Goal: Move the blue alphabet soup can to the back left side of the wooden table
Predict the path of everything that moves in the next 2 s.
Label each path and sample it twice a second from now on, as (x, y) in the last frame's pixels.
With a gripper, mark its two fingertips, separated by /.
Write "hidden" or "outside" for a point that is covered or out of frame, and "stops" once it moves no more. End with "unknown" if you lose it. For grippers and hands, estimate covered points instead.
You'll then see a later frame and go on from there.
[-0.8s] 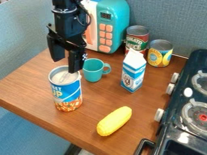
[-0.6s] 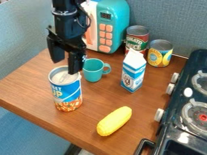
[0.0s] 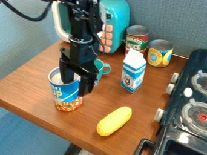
blue alphabet soup can: (66, 89) (62, 86) (44, 75) (38, 74) (34, 73)
black robot gripper: (68, 82)/(82, 95) (64, 76)/(79, 90) (44, 62)/(59, 75) (35, 61)/(51, 72) (29, 60)/(46, 70)

